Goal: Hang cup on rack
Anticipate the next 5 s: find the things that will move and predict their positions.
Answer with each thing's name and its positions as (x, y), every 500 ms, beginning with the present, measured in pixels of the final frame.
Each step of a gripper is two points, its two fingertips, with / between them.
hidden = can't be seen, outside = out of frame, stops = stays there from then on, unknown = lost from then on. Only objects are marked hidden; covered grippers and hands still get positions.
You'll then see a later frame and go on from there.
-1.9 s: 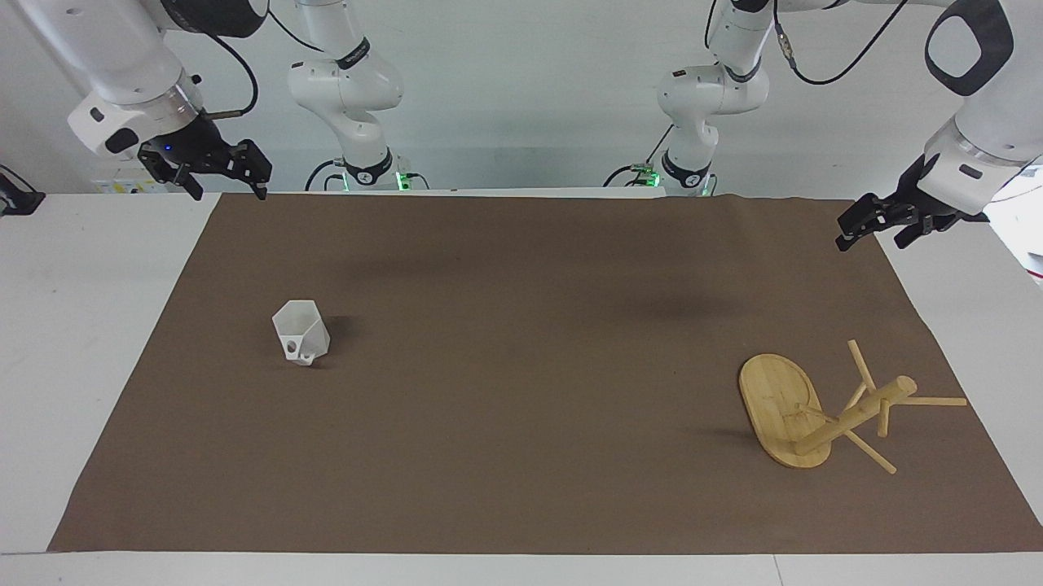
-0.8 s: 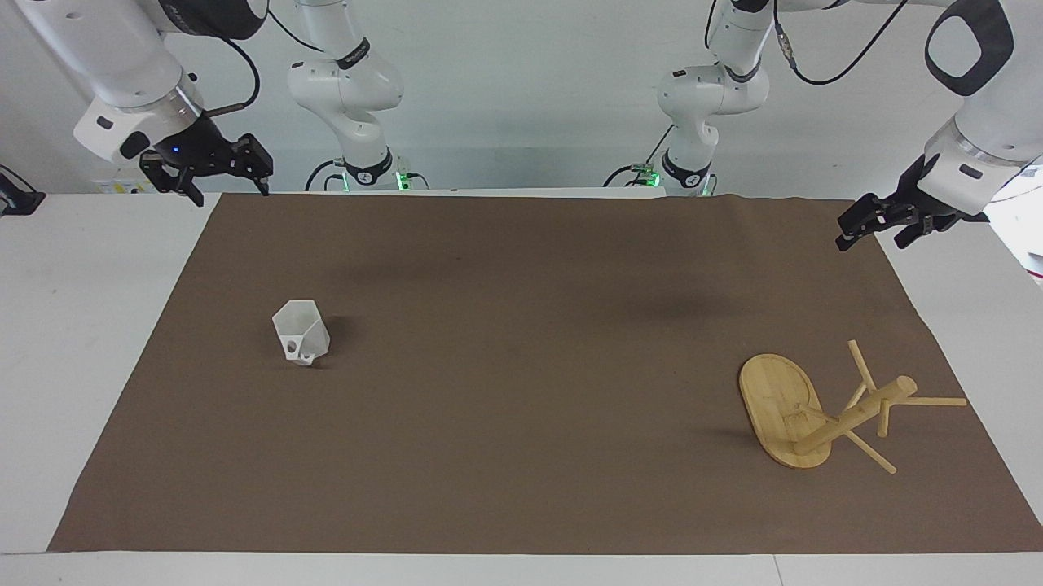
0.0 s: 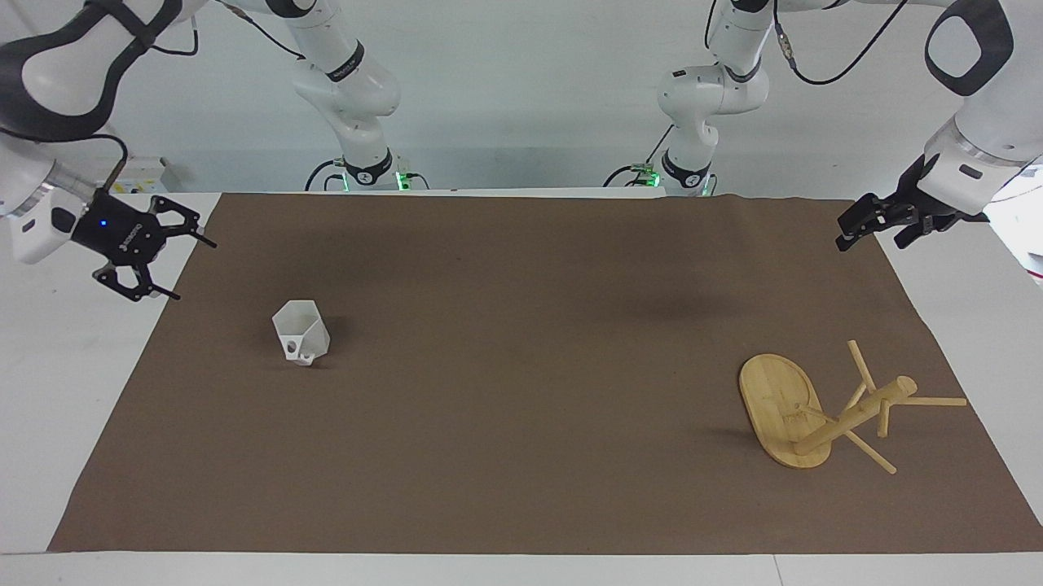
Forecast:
white faceted cup: (300, 332) (300, 332) (300, 332) (300, 332) (300, 332) (299, 332) (298, 332) (307, 331) (352, 345) (458, 351) (561, 345)
robot's left gripper: (846, 245)/(901, 241) (846, 245)/(901, 241) (846, 245)/(901, 241) (846, 245)/(901, 241) (846, 245)/(901, 241) (846, 245)/(901, 241) (846, 245)/(901, 241) (846, 245)/(901, 241) (845, 244)/(901, 240) (831, 244)/(886, 241) (735, 266)/(791, 264)
robot's right gripper: (178, 298)/(211, 251) (209, 338)/(225, 290) (250, 357)/(257, 314) (265, 355)/(271, 316) (280, 351)/(285, 314) (302, 357)/(306, 320) (309, 353)/(312, 316) (327, 349)/(328, 320) (374, 365)/(374, 333) (478, 377)/(481, 339) (574, 371)/(581, 336)

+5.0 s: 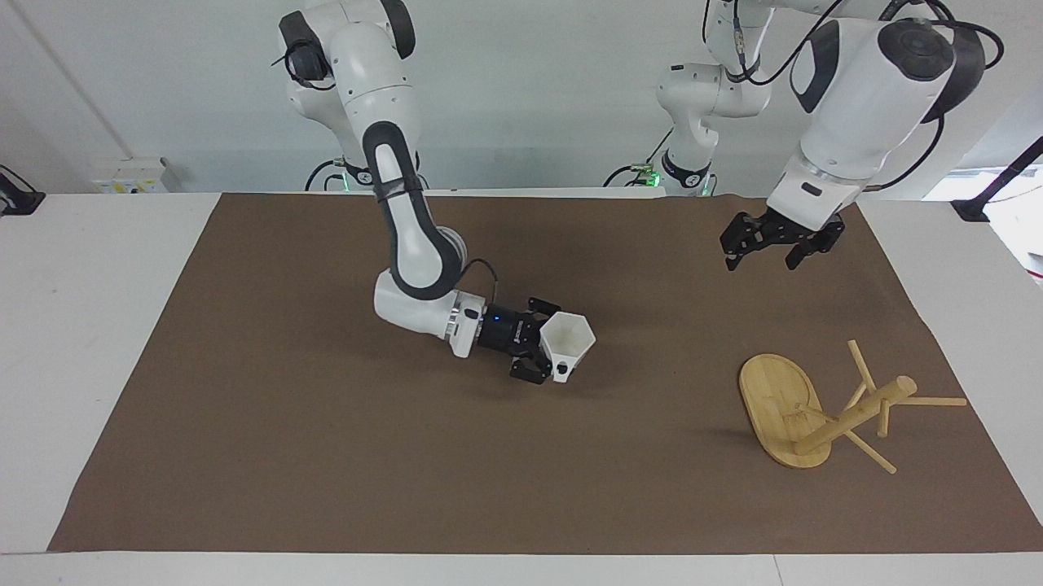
white faceted cup: (566, 345) (603, 327) (608, 325) (608, 326) (607, 326) (607, 329) (613, 336) (629, 358) (686, 358) (721, 374) (743, 399)
robot's left gripper: (731, 267)/(787, 265) (652, 298)/(703, 294) (629, 309)/(679, 305) (624, 323)/(658, 319) (628, 323)/(631, 322) (627, 324)/(630, 323) (634, 330)/(637, 330) (650, 349)/(652, 348) (700, 346)/(701, 345) (730, 357)/(731, 357) (753, 383)/(754, 382)
robot's right gripper: (577, 370)/(584, 334) (615, 350)/(621, 318) (614, 351)/(619, 320) (614, 351)/(619, 320) (614, 351)/(620, 320) (608, 356)/(617, 318) (564, 371)/(577, 331) (431, 378)/(441, 335) (324, 351)/(333, 304) (255, 273)/(286, 227) (205, 206)/(263, 183)

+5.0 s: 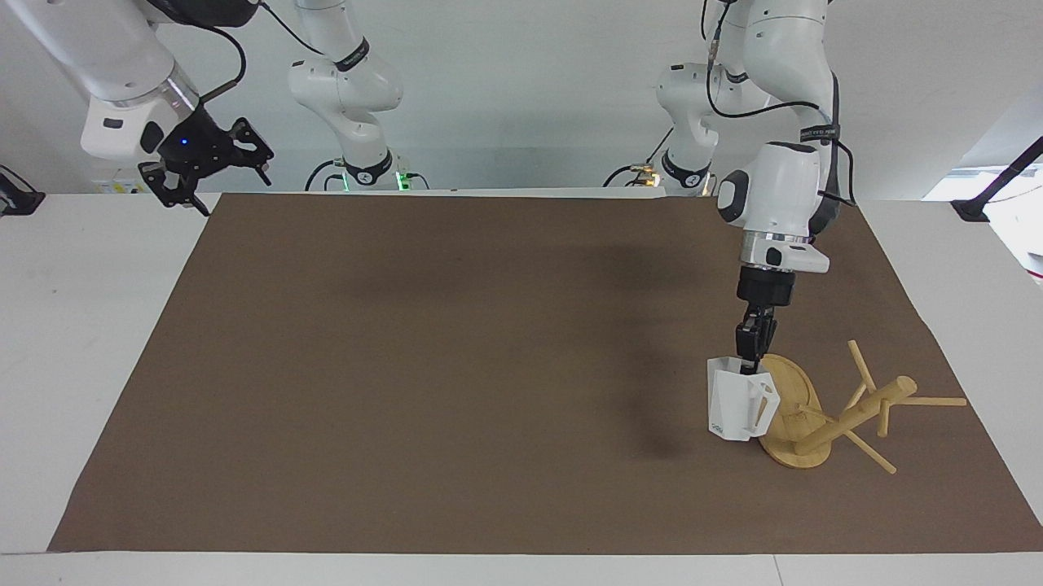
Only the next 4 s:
white faceted cup: (741, 399) (761, 404) (769, 404) (776, 404) (783, 404) (792, 404) (800, 420) stops
robot's left gripper: (750, 381)/(751, 381) (770, 386)/(771, 385) (766, 385)/(767, 384) (782, 385)/(783, 385) (789, 385)/(790, 384) (798, 384)/(799, 383) (798, 386)/(803, 377) (791, 334)/(807, 312) (829, 237)/(873, 223)
robot's right gripper: (207, 209)/(264, 182) (216, 194)/(275, 185) (185, 187)/(245, 184) (186, 195)/(245, 194) stops

